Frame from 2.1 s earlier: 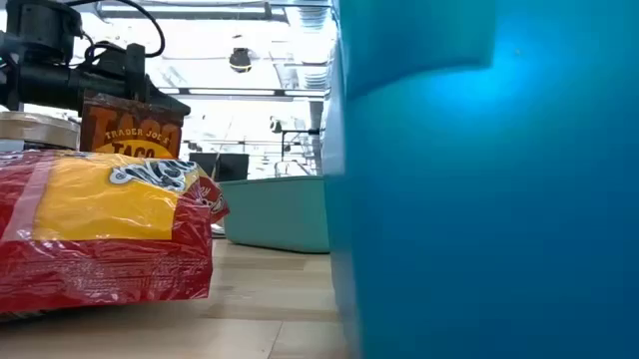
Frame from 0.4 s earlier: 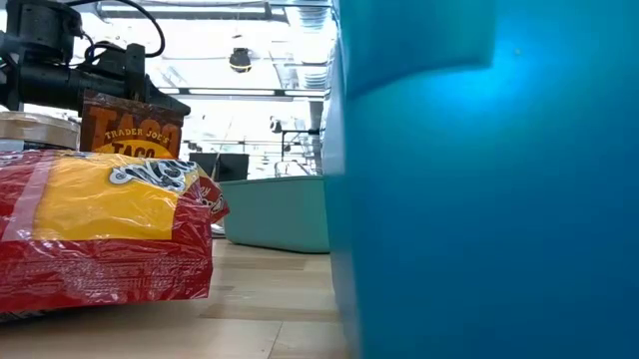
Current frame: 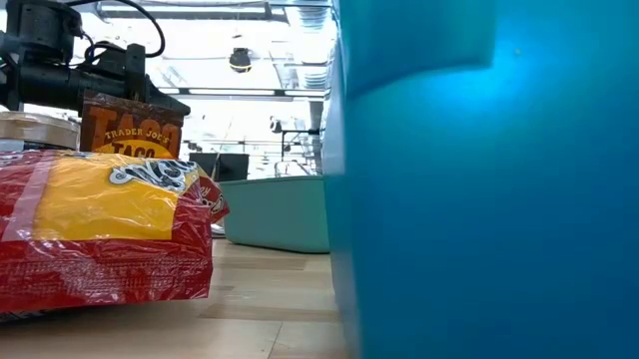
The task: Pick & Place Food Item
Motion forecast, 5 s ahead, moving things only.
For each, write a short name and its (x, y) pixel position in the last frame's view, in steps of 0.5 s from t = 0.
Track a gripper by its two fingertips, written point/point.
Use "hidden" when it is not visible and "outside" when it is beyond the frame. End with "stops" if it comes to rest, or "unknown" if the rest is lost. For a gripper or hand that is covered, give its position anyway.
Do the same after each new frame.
robot's left gripper: (191, 112)/(191, 112) (191, 112)/(191, 112) (191, 112)/(191, 112) (191, 112)/(191, 112) (191, 112)/(191, 112) (191, 112)/(191, 112) (191, 112)/(191, 112) (191, 111)/(191, 111) (185, 57)/(185, 57) (177, 38)/(177, 38) (177, 38)/(177, 38)
robot's right gripper: (521, 93)/(521, 93) (521, 93)/(521, 93) (521, 93)/(521, 93) (521, 93)/(521, 93) (521, 93)/(521, 93) (520, 63)/(520, 63) outside outside outside outside outside

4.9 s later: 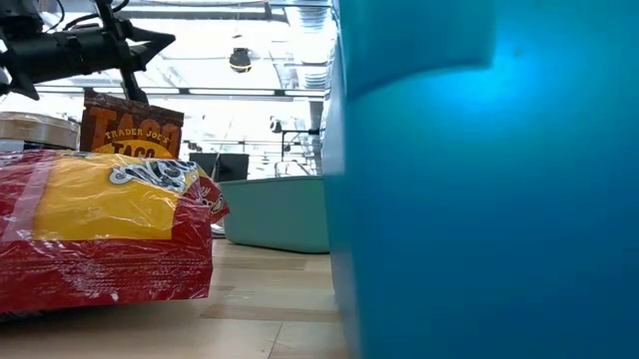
robot's right gripper: outside (512, 7)/(512, 7) (529, 96)/(529, 96) (499, 128)/(499, 128) (538, 186)/(538, 186) (541, 214)/(541, 214) (542, 214)/(542, 214) (538, 213)/(538, 213) (552, 243)/(552, 243) (545, 228)/(545, 228) (533, 227)/(530, 227)

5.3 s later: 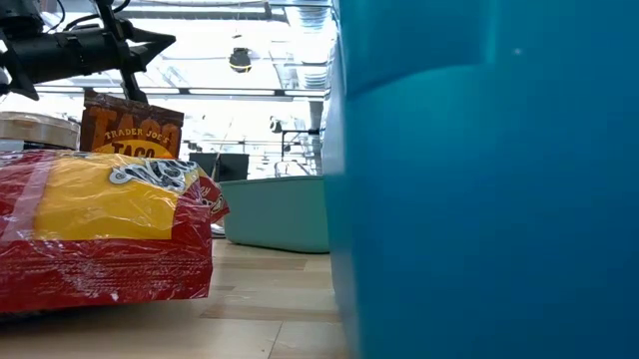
robot's left gripper: (178, 39)/(177, 39) (178, 39)/(177, 39) (178, 39)/(177, 39) (178, 39)/(177, 39) (178, 39)/(177, 39) (178, 39)/(177, 39) (178, 39)/(177, 39) (178, 39)/(177, 39) (177, 40)/(177, 40) (179, 3)/(179, 2) (259, 0)/outside
robot's right gripper: (535, 227)/(530, 227) (539, 253)/(533, 251) (541, 254)/(535, 252) (539, 253)/(536, 252) (539, 239)/(537, 239) (540, 220)/(539, 220) (529, 191)/(528, 192) (490, 133)/(489, 134) (440, 78)/(441, 80) (411, 59)/(411, 62) (393, 86)/(394, 87)

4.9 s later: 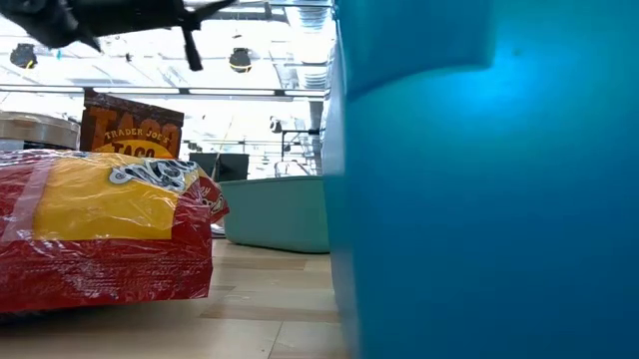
robot's left gripper: outside (296, 24)/(296, 24) (324, 50)/(324, 50) (338, 68)/(338, 68) (335, 71)/(342, 54) (358, 80)/(367, 60) (362, 78)/(369, 65) (361, 79)/(364, 73) (362, 76)/(362, 75) (361, 81)/(361, 80) (326, 75)/(326, 75)
robot's right gripper: (394, 80)/(395, 81) (380, 104)/(381, 105) (376, 104)/(377, 105) (377, 104)/(378, 105) (377, 104)/(378, 105) (378, 104)/(379, 105) (383, 107)/(385, 108) (383, 107)/(385, 108) (384, 100)/(393, 107) (409, 42)/(415, 55) (417, 25)/(421, 36)

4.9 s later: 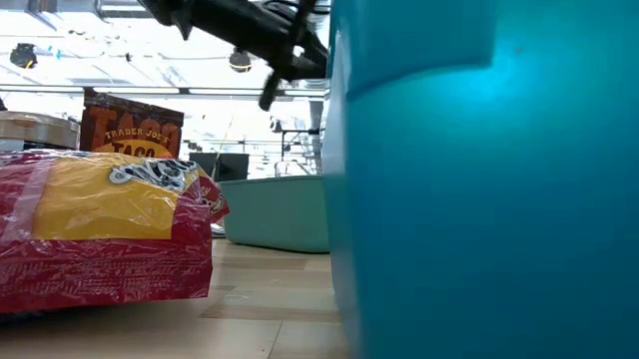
blue plastic spoon: hidden hidden (292, 125) (295, 151) (295, 165) (291, 170) (290, 182) (290, 190) (290, 196) (290, 202) (290, 202)
robot's left gripper: (344, 76)/(344, 75) (284, 78)/(285, 77) (286, 109)/(287, 108) (289, 130)/(289, 130) (282, 154)/(284, 152) (281, 155)/(281, 155) (282, 174)/(283, 173) (279, 177)/(281, 175) (277, 179)/(283, 174) (272, 184)/(283, 175) (266, 174)/(277, 165)
robot's right gripper: (417, 23)/(421, 36) (408, 45)/(412, 54) stops

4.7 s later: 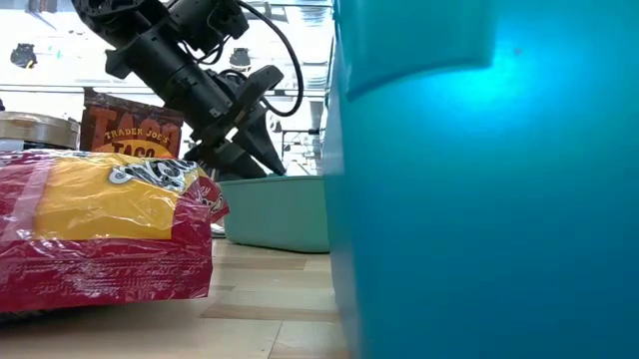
robot's left gripper: (272, 183)/(283, 174) (262, 165)/(272, 156) (271, 103)/(279, 91) (291, 30)/(293, 19) (290, 22)/(292, 16) stops
robot's right gripper: (409, 41)/(413, 51) (409, 41)/(413, 51) (409, 41)/(413, 51) (409, 41)/(413, 51) (415, 46)/(418, 56) (457, 67)/(460, 75) (484, 47)/(485, 58) (498, 31)/(501, 45) (506, 25)/(517, 41) (514, 39)/(528, 53) (512, 106)/(519, 113)

